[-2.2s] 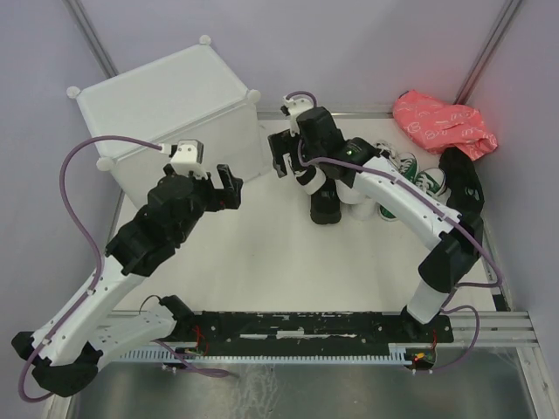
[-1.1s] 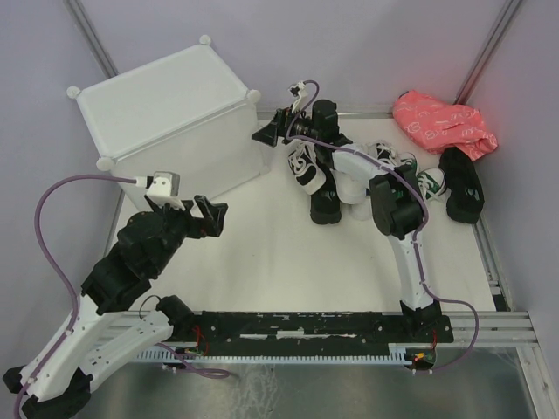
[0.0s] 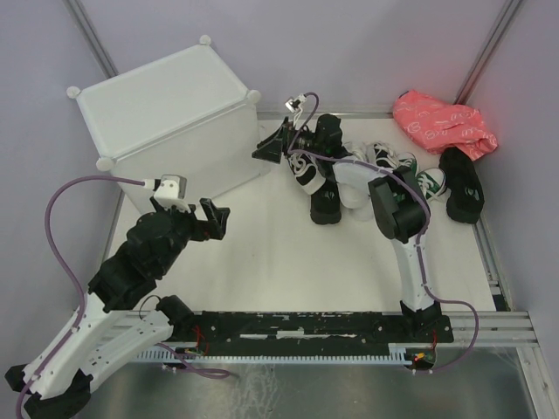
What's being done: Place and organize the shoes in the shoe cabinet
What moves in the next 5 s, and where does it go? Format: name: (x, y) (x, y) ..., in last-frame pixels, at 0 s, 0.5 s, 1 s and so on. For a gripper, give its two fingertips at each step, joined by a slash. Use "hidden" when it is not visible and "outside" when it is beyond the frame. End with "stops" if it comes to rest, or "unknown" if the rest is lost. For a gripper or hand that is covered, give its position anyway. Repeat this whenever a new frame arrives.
translucent white cabinet door: (192, 162) (192, 162) (192, 162) (191, 163) (194, 176) (197, 198) (186, 222) (175, 237) (166, 246) (159, 255) (159, 255)
robot's left gripper: (196, 206)/(227, 209) (198, 206)/(229, 209) (198, 206)/(229, 209) (198, 206)/(229, 209) (198, 207)/(229, 210) (201, 195)/(231, 199) (206, 181)/(235, 187) (205, 189)/(234, 194) (188, 210)/(221, 210) (171, 223)/(204, 219) (176, 213)/(205, 213)
robot's right gripper: (254, 156)/(258, 148) (255, 157)/(262, 148) (251, 144)/(260, 135) (250, 149)/(258, 140) (251, 160)/(250, 150) (264, 212)/(258, 201) (259, 274)/(252, 250) (258, 348)/(248, 318) (262, 319)/(266, 286) (308, 224)/(337, 206) (342, 192)/(372, 187)

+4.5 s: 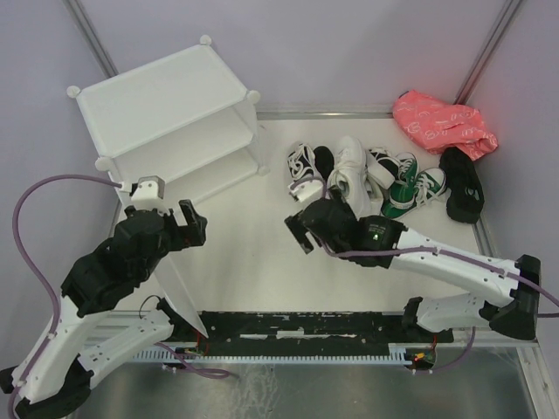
white sneaker: (350, 176) (350, 176) (350, 177) (345, 178) (298, 203) (247, 242) (244, 244) (244, 244) (243, 244) (243, 244) (219, 220)
black sneaker with white laces: (306, 168) (305, 169) (302, 172) (296, 177) stops
robot's left gripper: (170, 223)/(204, 219) (175, 214)/(204, 213) (175, 212)/(204, 213) (173, 213)/(202, 213) (174, 212)/(204, 213) (175, 212)/(204, 212) (174, 209)/(204, 209) (170, 209)/(199, 206) (163, 211)/(192, 206) (159, 212)/(189, 206) (158, 213)/(187, 207)
robot's right gripper: (302, 232)/(330, 212) (342, 193)/(373, 188) (344, 185)/(368, 182) (358, 187)/(358, 187) (310, 209)/(311, 209) (253, 242)/(271, 229) (262, 242)/(285, 224) (264, 280)/(284, 258) (251, 273)/(270, 252) (261, 263)/(264, 259) (243, 239)/(247, 235)

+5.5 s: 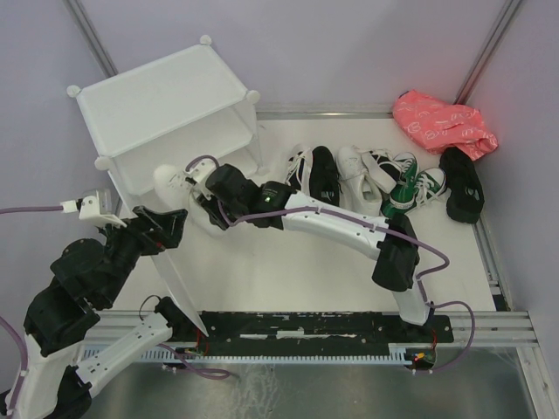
white sneaker: (191, 200) (192, 194) (199, 194) (210, 199) (231, 214) (237, 230) (239, 242) (239, 242) (239, 242) (240, 242) (234, 225)
robot's left gripper: (156, 215)/(184, 209) (157, 216)/(186, 211) (156, 217)/(184, 211) (155, 218)/(183, 212) (154, 218)/(182, 212) (155, 218)/(182, 211) (152, 219)/(178, 213) (151, 219)/(176, 213) (147, 222)/(172, 215) stops
robot's right gripper: (214, 217)/(220, 210) (210, 210)/(217, 202) (216, 206)/(225, 197) (222, 207)/(230, 198) (226, 199)/(234, 190) (240, 223)/(249, 215) (256, 258)/(276, 244) (262, 262)/(285, 243) (251, 249)/(271, 230) (257, 252)/(274, 236) (269, 244)/(269, 244)

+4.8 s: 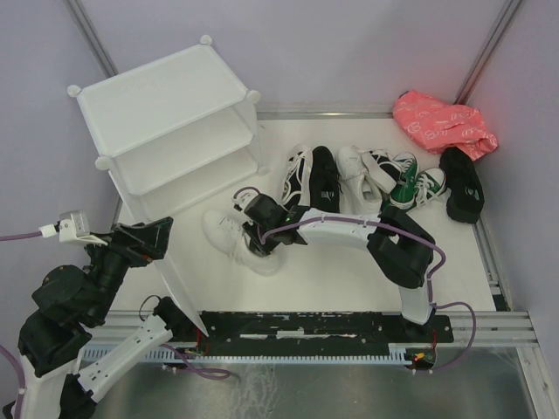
white sneaker: (240, 242) (226, 202) (190, 162) (198, 173) (190, 180) (181, 178) (177, 172) (177, 167) (177, 166) (178, 167) (177, 194)
robot's left gripper: (145, 223)/(170, 217) (144, 224)/(170, 217) (145, 224)/(170, 218) (137, 228)/(163, 221) (130, 225)/(155, 217) (131, 226)/(155, 217) (128, 228)/(151, 219) (127, 232)/(150, 223) (124, 234)/(145, 226) stops
robot's right gripper: (259, 248)/(264, 243) (253, 214)/(253, 214) (214, 176)/(214, 176) (222, 182)/(222, 182) (228, 199)/(228, 199) (207, 195)/(207, 195) (200, 179)/(200, 179) (196, 172)/(204, 168) (184, 162)/(204, 152) (170, 142)/(189, 134) (177, 156)/(198, 147)

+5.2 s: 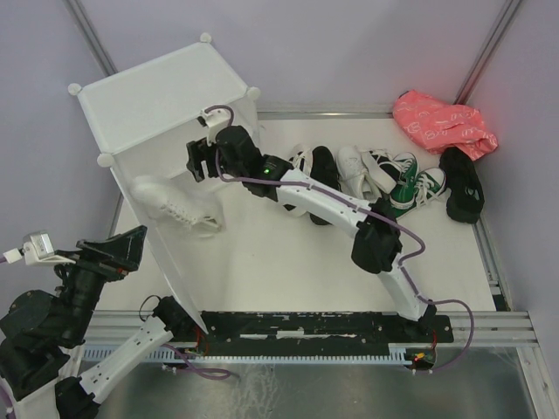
white sneaker: (176, 205) (177, 207) (177, 207) (177, 207) (177, 207) (181, 206) (196, 205) (210, 204) (223, 214) (223, 223) (229, 230)
robot's left gripper: (123, 234)/(143, 225) (136, 215)/(159, 207) (167, 171)/(196, 161) (182, 165)/(211, 156) (176, 171)/(203, 162) (171, 174)/(199, 165) (167, 176)/(195, 167) (166, 179)/(193, 170) (166, 181)/(193, 172) (162, 182)/(194, 172) (157, 184)/(191, 175)
robot's right gripper: (189, 165)/(211, 153) (237, 197)/(258, 181) (244, 198)/(261, 181) (228, 218)/(242, 204) (212, 228)/(226, 213) (211, 221)/(224, 208) (229, 212)/(229, 212) (240, 224)/(240, 224) (250, 240)/(262, 234) (242, 238)/(262, 225) (240, 245)/(259, 225)

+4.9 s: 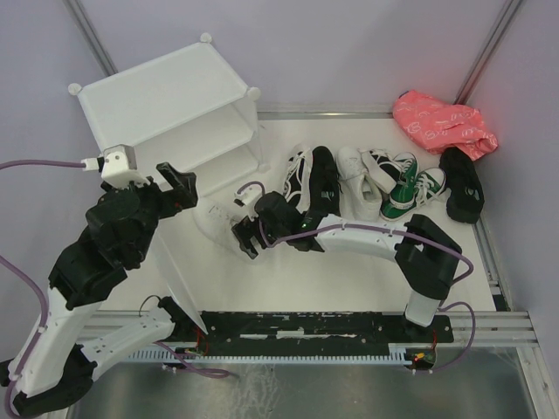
white sneaker: (229, 230) (229, 230) (229, 230) (227, 230) (226, 228) (225, 223) (219, 227) (216, 232) stops
robot's left gripper: (158, 184)/(193, 174) (155, 185)/(190, 176) (154, 187)/(188, 178) (151, 188)/(184, 180) (149, 189)/(181, 181) (148, 189)/(181, 181) (147, 190)/(179, 181) (144, 192)/(178, 183) stops
robot's right gripper: (242, 247)/(261, 227) (235, 243)/(255, 222) (241, 257)/(259, 235) (245, 256)/(259, 240) (246, 248)/(254, 239) (237, 233)/(247, 221) (232, 248)/(243, 236) (234, 262)/(254, 243) (229, 258)/(248, 240) (230, 250)/(237, 243) (225, 257)/(240, 241)

